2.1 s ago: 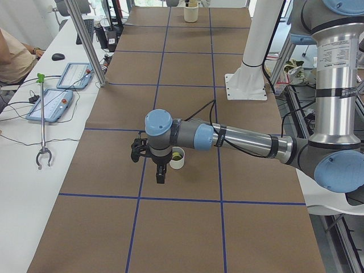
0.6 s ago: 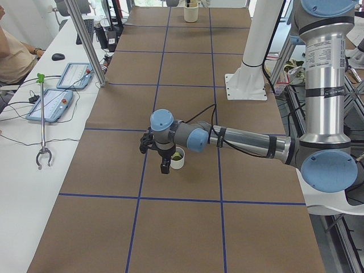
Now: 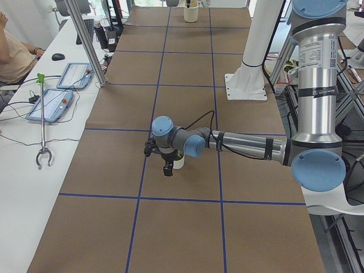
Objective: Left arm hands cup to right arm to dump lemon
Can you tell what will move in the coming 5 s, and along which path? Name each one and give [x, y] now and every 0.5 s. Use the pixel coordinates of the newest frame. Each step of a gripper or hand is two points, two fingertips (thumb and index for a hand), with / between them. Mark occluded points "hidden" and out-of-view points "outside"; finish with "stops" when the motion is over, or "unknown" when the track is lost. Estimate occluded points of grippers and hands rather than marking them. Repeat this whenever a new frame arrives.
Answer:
white mug with handle: [177, 158] [177, 158] [177, 158] [175, 148] [171, 125] [169, 98] [169, 69] [167, 58] [165, 54] [164, 51] [166, 50]
robot's left gripper: [170, 174]/[175, 159] [172, 173]/[177, 158] [174, 170]/[178, 158] [175, 158]/[175, 156] [170, 132]/[170, 131] [175, 91]/[175, 90] [174, 66]/[174, 66] [169, 55]/[169, 54] [167, 52]/[167, 51] [169, 50]/[169, 50] [170, 48]/[170, 48]
robot's right gripper: [188, 8]/[187, 4] [188, 9]/[187, 4] [188, 9]/[187, 5] [188, 10]/[187, 6] [187, 15]/[184, 12] [183, 26]/[181, 24] [178, 30]/[175, 28] [177, 35]/[172, 31] [181, 45]/[176, 39] [184, 51]/[179, 45] [182, 52]/[179, 46]

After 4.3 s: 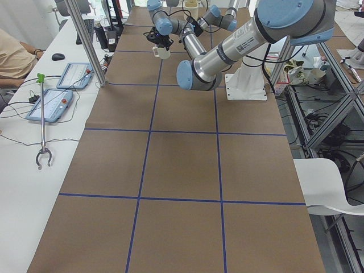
white mug with handle: [163, 52] [165, 51] [166, 50] [169, 49] [172, 48] [175, 47] [177, 47] [178, 47] [178, 46] [179, 45] hidden
robot's left gripper: [168, 51]/[168, 50] [170, 48]/[169, 48] [171, 48]/[170, 48] [174, 47]/[174, 47] [179, 46]/[178, 46] [181, 45]/[181, 45] [183, 45]/[182, 45] [184, 44]/[183, 44] [184, 44]/[184, 44] [187, 40]/[180, 37] [181, 35]/[170, 30]

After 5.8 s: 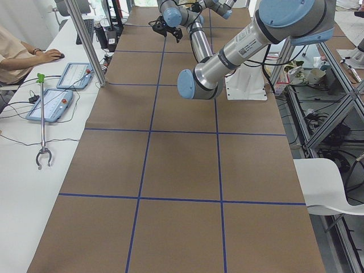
hand on the right: [41, 56]/[45, 54] [32, 47]/[37, 49] [48, 40]/[53, 41] [67, 33]/[73, 32] [85, 26]/[92, 24] [85, 26]/[91, 24] [84, 26]/[90, 24] [84, 26]/[90, 24] [83, 25]/[89, 23] [81, 25]/[86, 23] [77, 26]/[83, 23]
robot's right gripper: [178, 22]/[177, 18] [187, 8]/[187, 8] [190, 0]/[192, 5] outside/[190, 6] outside/[189, 6] outside/[190, 5] outside/[190, 1] outside outside outside/[185, 0] outside/[178, 7]

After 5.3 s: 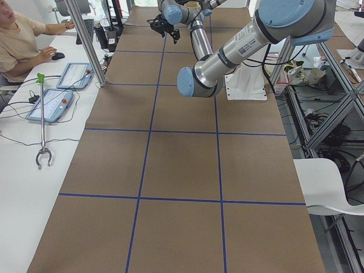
hand on the left: [52, 50]/[57, 50] [32, 43]/[37, 42] [20, 41]/[25, 40] [14, 43]/[20, 42] [8, 45]/[14, 45] [8, 47]/[14, 47] [10, 48]/[16, 49] stops
hand on the right: [76, 26]/[81, 24] [36, 38]/[37, 39] outside outside outside outside outside outside outside outside outside
robot's left gripper: [175, 44]/[164, 38] [174, 44]/[164, 38] [172, 44]/[162, 36] [170, 42]/[162, 34] [172, 46]/[164, 39] [176, 47]/[169, 41] [178, 47]/[172, 42] [178, 48]/[173, 43] [178, 47]/[175, 44] [177, 46]/[176, 45] [178, 42]/[177, 42]
robot's right gripper: [170, 3]/[173, 11] [162, 14]/[165, 18] [160, 35]/[162, 34] [163, 51]/[165, 46] [167, 52]/[168, 46] [169, 53]/[170, 47] stops

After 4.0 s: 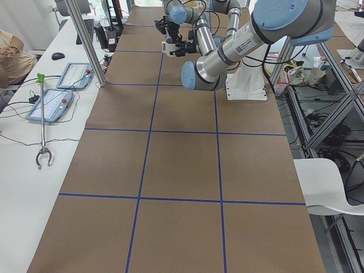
white mug with handle: [171, 48] [171, 45] [172, 43] [172, 41] [171, 53] [170, 76] [169, 102] [168, 129] [168, 148] [169, 154] [169, 157]
robot's left gripper: [178, 47]/[175, 44] [177, 46]/[176, 45] [178, 42]/[177, 42] [178, 38]/[177, 38] [176, 50]/[176, 49] [172, 83]/[172, 83] [171, 117]/[171, 117] [166, 142]/[166, 141] [169, 151]/[169, 151] [170, 154]/[170, 153] [171, 155]/[172, 142]
robot's right gripper: [169, 52]/[170, 46] [169, 52]/[170, 46] [169, 53]/[171, 47] [171, 60]/[173, 52] [173, 59]/[173, 51] [169, 49]/[168, 42] [166, 27]/[164, 21] [171, 12]/[169, 7] [176, 12]/[174, 8] stops

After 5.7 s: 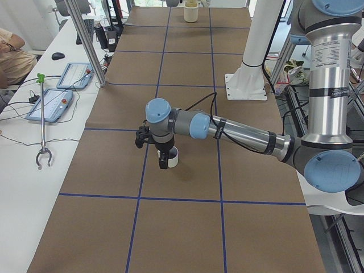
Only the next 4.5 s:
robot's left gripper: [166, 167]/[169, 150] [163, 187]/[165, 168] [158, 186]/[161, 166] [155, 187]/[158, 168] stops
robot's right gripper: [181, 4]/outside outside [186, 1]/outside [187, 4]/outside [187, 6]/[185, 2] stops

